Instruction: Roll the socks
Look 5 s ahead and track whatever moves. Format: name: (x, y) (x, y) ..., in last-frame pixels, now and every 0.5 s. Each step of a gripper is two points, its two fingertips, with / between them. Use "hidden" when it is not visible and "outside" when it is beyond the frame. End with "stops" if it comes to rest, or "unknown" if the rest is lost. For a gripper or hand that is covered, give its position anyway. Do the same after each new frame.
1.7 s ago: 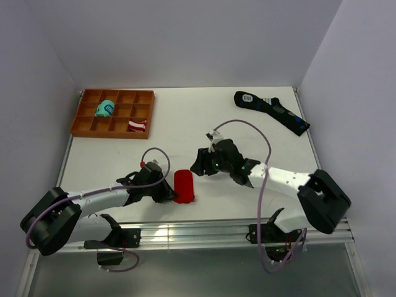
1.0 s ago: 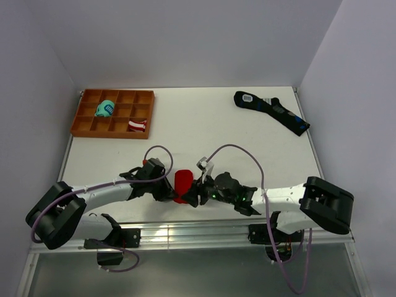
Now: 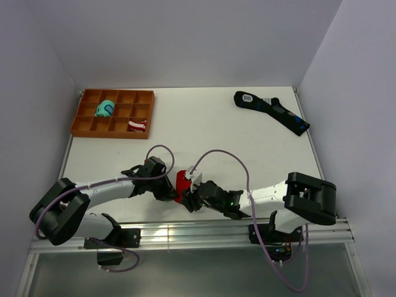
red sock: (184, 187) (184, 188) (183, 188) (180, 188) (176, 188) (174, 187) (174, 186) (176, 186) stops
robot's left gripper: (176, 198)/(178, 197) (176, 198)/(177, 197) (174, 198)/(176, 197) (172, 198)/(173, 198) (165, 200)/(170, 196) (158, 196)/(166, 191) (157, 194)/(164, 190) (160, 193)/(168, 190) (164, 193)/(171, 190) (166, 194)/(173, 192) (168, 194)/(173, 192)
robot's right gripper: (180, 201)/(186, 194) (180, 204)/(187, 197) (180, 203)/(186, 197) (179, 201)/(182, 198) (176, 200)/(178, 198) (173, 197)/(175, 196) (175, 195)/(177, 194) (178, 195)/(179, 194) stops

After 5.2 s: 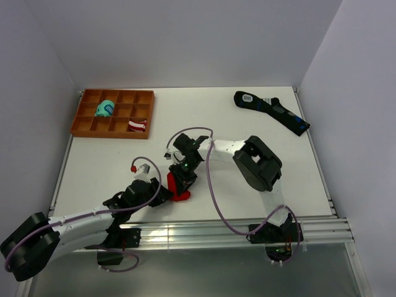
robot's left gripper: (169, 194)/(173, 193) (171, 194)/(172, 193) (173, 197)/(174, 196) (172, 202)/(173, 202) (171, 202)/(171, 201) (171, 202)/(172, 201) (171, 201)/(172, 201) (171, 201)/(172, 200) (170, 200)/(171, 200) (167, 199)/(172, 195) (165, 194)/(170, 191)
robot's right gripper: (178, 195)/(180, 195) (178, 195)/(181, 194) (181, 189)/(187, 186) (183, 179)/(188, 174) (184, 193)/(189, 187) (180, 199)/(186, 193) (180, 201)/(185, 195) (181, 202)/(185, 198) (180, 200)/(182, 198) stops

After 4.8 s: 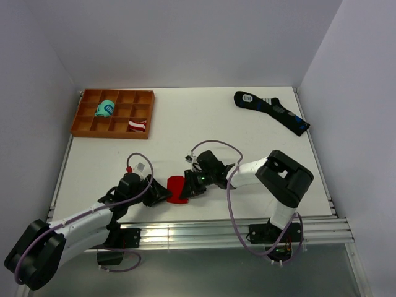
robot's left gripper: (166, 196)/(171, 192) (165, 192)/(170, 189) (168, 194)/(174, 192) (168, 195)/(174, 193) (169, 196)/(175, 193) (173, 195)/(174, 195) (177, 195)/(178, 195) (175, 197)/(175, 196) stops
robot's right gripper: (180, 198)/(183, 197) (183, 196)/(185, 196) (184, 195)/(186, 195) (184, 195)/(186, 195) (183, 195)/(186, 195) (184, 195)/(186, 195) (185, 192)/(191, 191) (186, 181)/(192, 179) (185, 190)/(190, 186) (181, 196)/(185, 191) (182, 199)/(186, 194)

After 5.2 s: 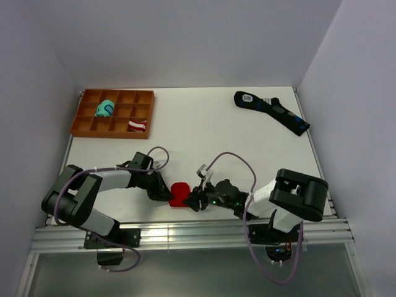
robot's left gripper: (173, 199)/(174, 199) (173, 199)/(174, 199) (173, 200)/(173, 199) (173, 199)/(173, 199) (169, 197)/(170, 196) (163, 192)/(168, 188) (168, 192)/(174, 189) (169, 193)/(176, 191) (172, 195)/(178, 195) (173, 199)/(179, 199) (174, 200)/(179, 199)

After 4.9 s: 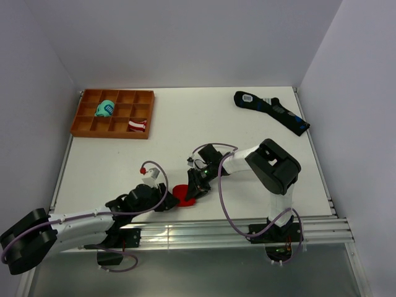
robot's right gripper: (186, 201)/(189, 201) (187, 201)/(189, 201) (188, 198)/(192, 198) (191, 188)/(196, 187) (186, 192)/(190, 189) (184, 200)/(189, 195) (183, 200)/(189, 195) stops

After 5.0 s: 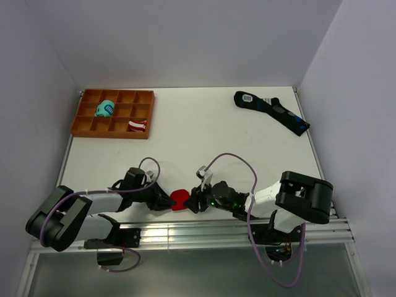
robot's left gripper: (174, 205)/(176, 203) (173, 205)/(175, 203) (173, 204)/(175, 202) (171, 203)/(173, 201) (167, 199)/(171, 194) (162, 194)/(167, 189) (164, 195)/(170, 192) (166, 190)/(171, 188) (168, 195)/(174, 193) (170, 196)/(176, 195) (170, 198)/(176, 197)
robot's right gripper: (182, 203)/(188, 198) (182, 206)/(188, 200) (183, 203)/(185, 201) (180, 202)/(182, 201) (179, 200)/(180, 199) (179, 199)/(180, 199) (179, 199)/(181, 199) (181, 199)/(183, 199) (183, 199)/(184, 200) stops

